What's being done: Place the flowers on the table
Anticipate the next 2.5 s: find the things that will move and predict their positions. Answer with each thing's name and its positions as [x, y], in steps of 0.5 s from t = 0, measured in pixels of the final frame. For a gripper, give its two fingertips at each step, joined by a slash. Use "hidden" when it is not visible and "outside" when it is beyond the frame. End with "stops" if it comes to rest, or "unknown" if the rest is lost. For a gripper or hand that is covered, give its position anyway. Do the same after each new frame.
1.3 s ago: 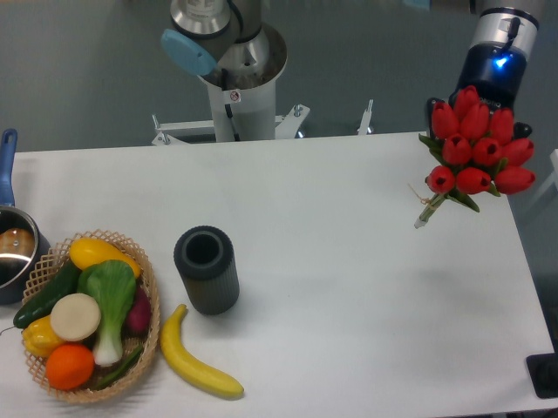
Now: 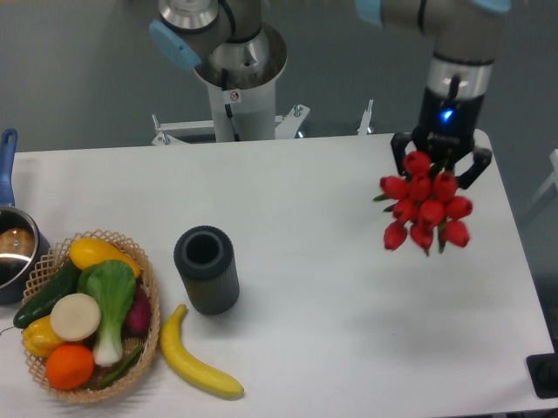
bouquet of red tulips: [426, 201] [392, 239] [368, 273] [354, 291] [349, 304] [347, 311]
gripper: [441, 205]/[415, 200] [414, 237]/[391, 228] [385, 266]/[363, 259] [375, 281]/[353, 274] [374, 289]/[340, 277] [409, 278]/[358, 266]

